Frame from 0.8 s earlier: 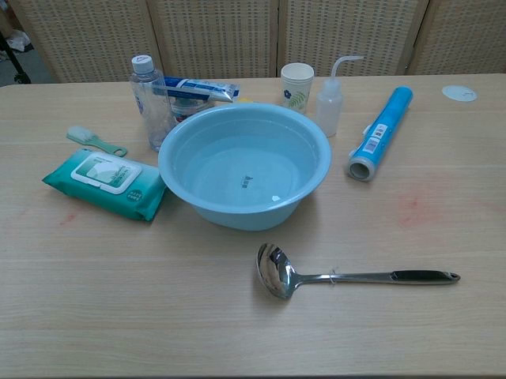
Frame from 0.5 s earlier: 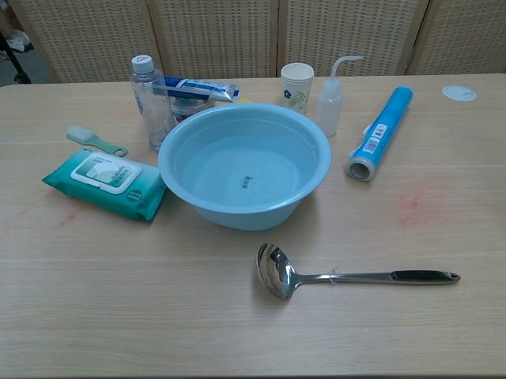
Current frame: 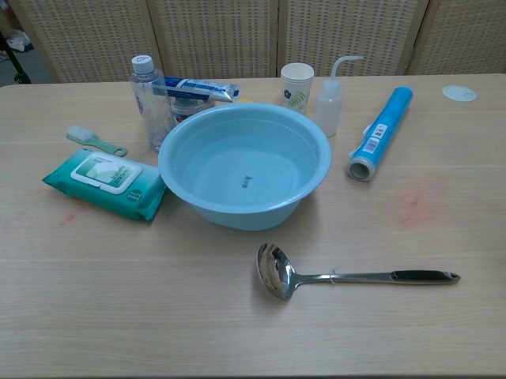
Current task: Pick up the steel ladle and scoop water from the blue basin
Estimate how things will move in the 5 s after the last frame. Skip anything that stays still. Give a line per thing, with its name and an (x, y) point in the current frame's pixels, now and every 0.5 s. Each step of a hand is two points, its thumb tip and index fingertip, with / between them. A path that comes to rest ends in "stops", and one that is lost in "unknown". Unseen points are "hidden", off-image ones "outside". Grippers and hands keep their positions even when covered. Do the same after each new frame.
steel ladle: (346, 277) (346, 277) (346, 277) (346, 277) (346, 277) (346, 276) (343, 280) (338, 282) (338, 267) (349, 223) (323, 148)
five-fingered robot hand: outside (455, 153)/(504, 111) (427, 289)/(399, 234) (414, 287)/(399, 246) (415, 286)/(404, 256) (411, 288)/(401, 265) (400, 288)/(392, 271) (399, 277)/(393, 266) (412, 255)/(404, 243) (431, 213)/(423, 201) (405, 134)/(398, 122)

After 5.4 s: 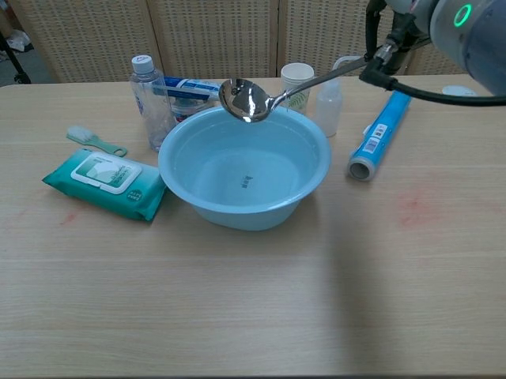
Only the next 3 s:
steel ladle: (308, 84) (312, 113) (310, 135) (300, 150) (293, 154) (289, 152) (293, 117)
five-fingered robot hand: (378, 71)/(370, 58) (374, 96)/(366, 83) (364, 115)/(357, 102) (350, 130)/(342, 118) (347, 137)/(340, 125) (352, 137)/(345, 124) (357, 102)/(349, 88)

